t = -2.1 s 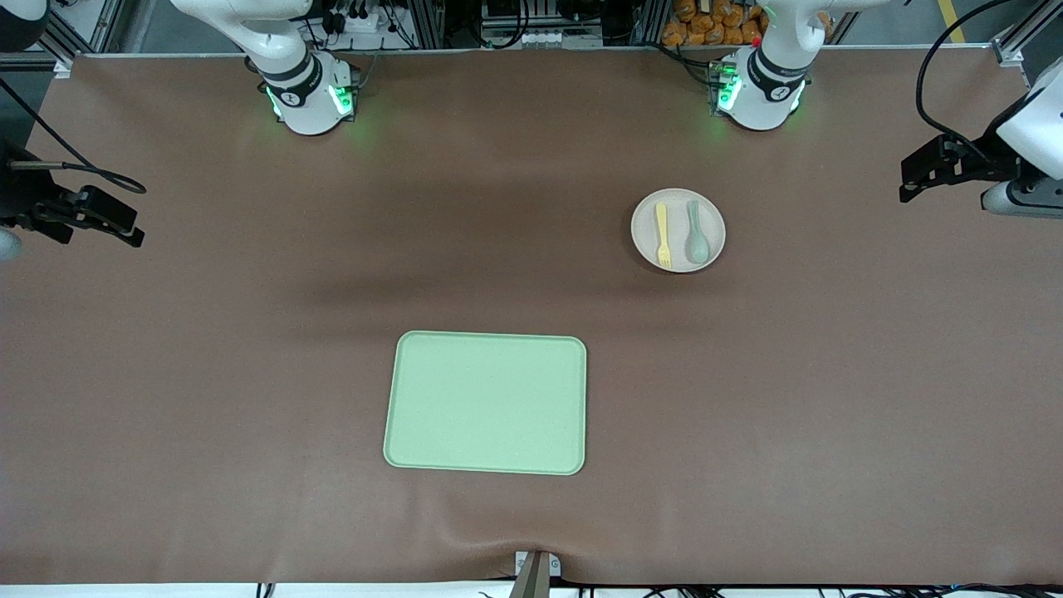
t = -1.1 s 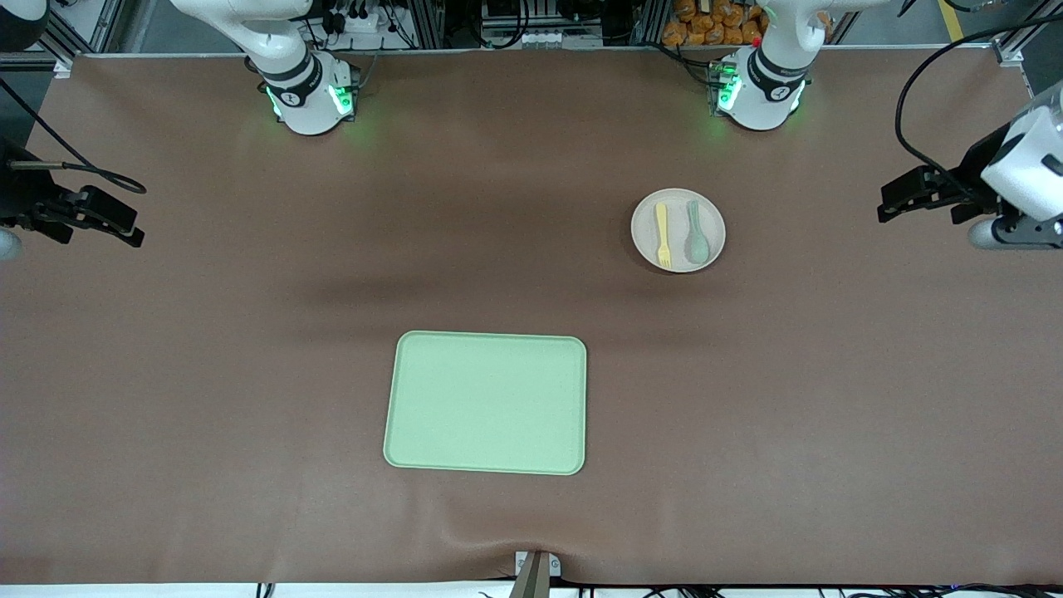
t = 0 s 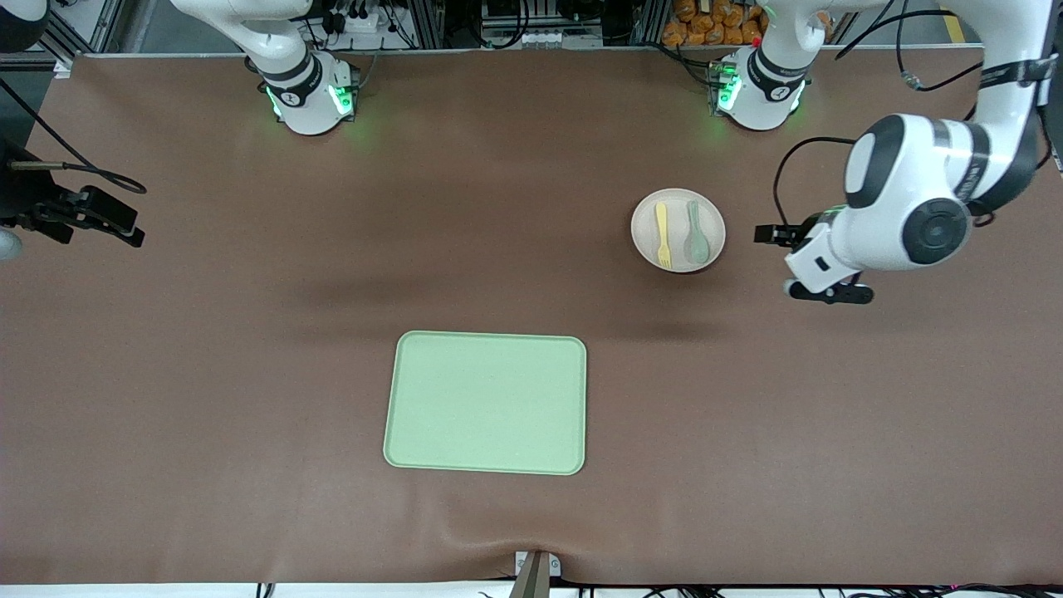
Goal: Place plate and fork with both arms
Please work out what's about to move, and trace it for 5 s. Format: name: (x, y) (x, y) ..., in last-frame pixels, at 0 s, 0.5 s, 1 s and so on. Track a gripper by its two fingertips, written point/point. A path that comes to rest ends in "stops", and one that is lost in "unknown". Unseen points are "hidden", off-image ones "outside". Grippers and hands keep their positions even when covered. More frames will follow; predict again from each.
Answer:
robot's left gripper: (763, 238)/(812, 242) (730, 228)/(775, 233) (717, 223)/(760, 228) (707, 224)/(749, 229) (701, 224)/(741, 228) (699, 223)/(738, 227) (698, 222)/(737, 226) (698, 222)/(735, 226) (703, 222)/(728, 225) (704, 223)/(728, 226) (713, 229)/(721, 230)

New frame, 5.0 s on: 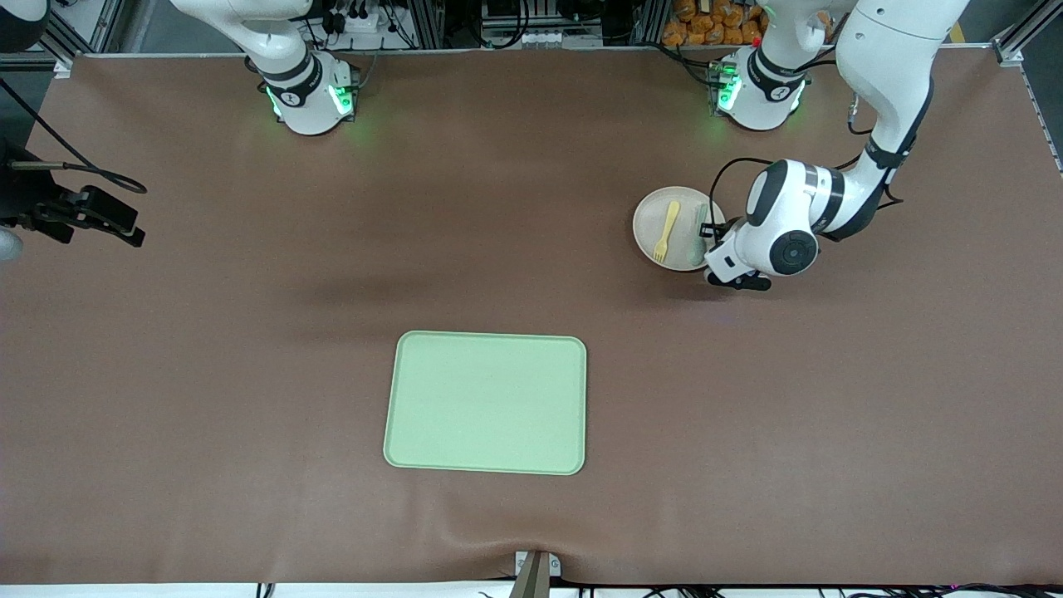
round beige plate: (679, 229) (678, 242) (676, 264) (660, 302) (642, 338) (611, 365) (575, 388) (560, 404) (547, 399) (543, 402) (537, 404)
yellow fork: (668, 231) (666, 245) (664, 269) (647, 306) (627, 341) (594, 371) (560, 397) (545, 414) (530, 407) (526, 407) (520, 407)
pale green spoon: (699, 234) (699, 248) (699, 269) (684, 304) (667, 337) (636, 362) (600, 382) (584, 394) (570, 394) (566, 400) (560, 400)
robot's left gripper: (713, 229)/(721, 230) (718, 244)/(721, 244) (720, 260)/(723, 260) (720, 286)/(723, 286) (685, 326)/(688, 326) (651, 345)/(653, 345) (614, 362)/(616, 361) (594, 373)/(596, 372) (585, 375)/(587, 374) (584, 385)/(586, 384) (577, 387)/(581, 386)

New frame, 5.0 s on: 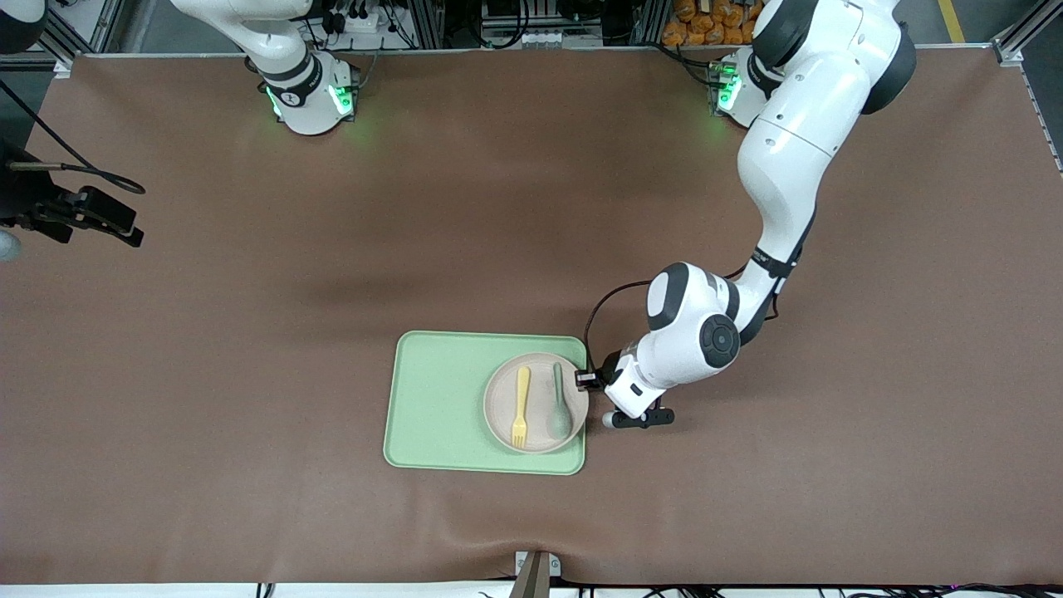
robot's left gripper: (577, 387)/(581, 386) (560, 392)/(589, 391) (578, 397)/(618, 394) (659, 383)/(700, 375) (745, 343)/(789, 330) (840, 288)/(894, 274) (855, 260)/(917, 247) (871, 218)/(938, 211) (875, 189)/(946, 188) (877, 180)/(948, 178) (881, 194)/(953, 193)
robot's right gripper: (72, 237)/(138, 240) (72, 237)/(138, 240) (103, 250)/(165, 251) (167, 284)/(226, 279) (244, 313)/(302, 301) (308, 345)/(362, 334) (381, 369)/(432, 361) (439, 384)/(488, 380) (469, 385)/(514, 385) (491, 381)/(525, 381) (498, 385)/(529, 385)

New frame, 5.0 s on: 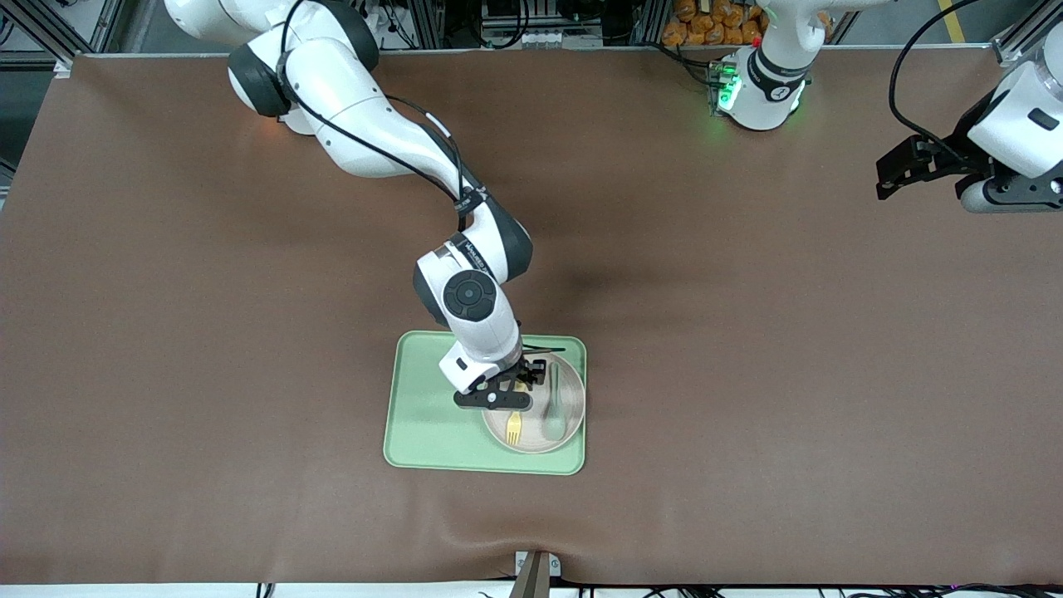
yellow fork: (517, 402) (517, 402) (517, 402) (516, 402) (513, 407) (510, 412) (489, 417) (446, 422) (440, 415) stops
robot's left gripper: (881, 194)/(953, 193) (881, 199)/(953, 198) (875, 199)/(947, 199) (867, 212)/(937, 212) stops
robot's right gripper: (499, 385)/(529, 385) (503, 387)/(532, 388) (504, 387)/(530, 387) (505, 387)/(528, 387) (514, 388)/(519, 388) (516, 387)/(521, 387) (482, 402)/(487, 402) (444, 401)/(449, 401) (439, 397)/(444, 397) (440, 392)/(456, 393) (432, 392)/(463, 392)

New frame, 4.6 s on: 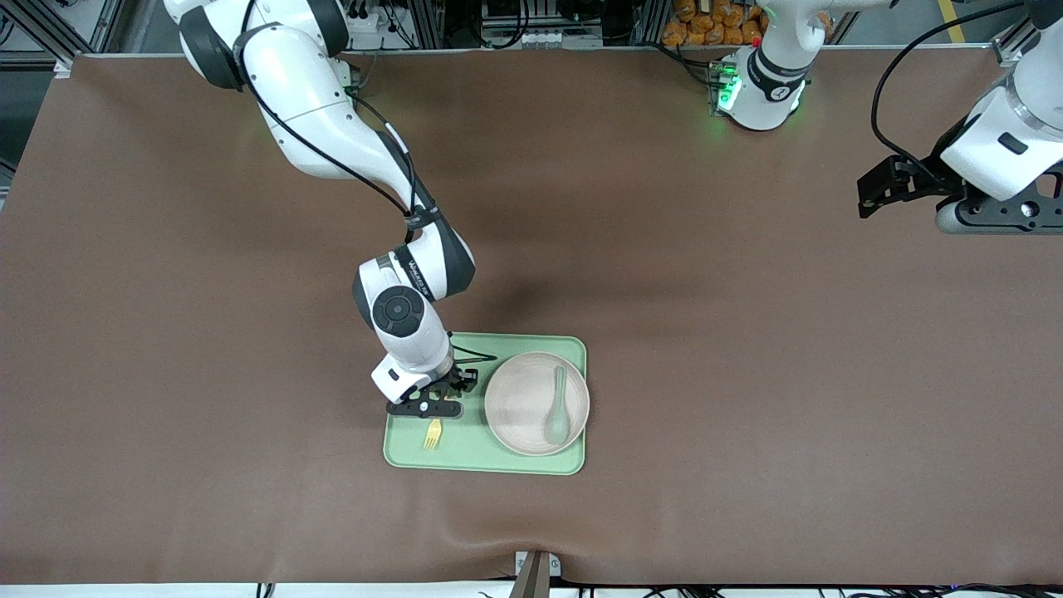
robot's right gripper: (439, 392)/(458, 392) (426, 391)/(465, 392) (389, 388)/(438, 391) (315, 375)/(368, 381) (233, 363)/(287, 375) (160, 342)/(214, 353) (109, 319)/(166, 331) (82, 261)/(144, 273) (73, 247)/(138, 259) (48, 246)/(120, 256) (32, 234)/(106, 245)

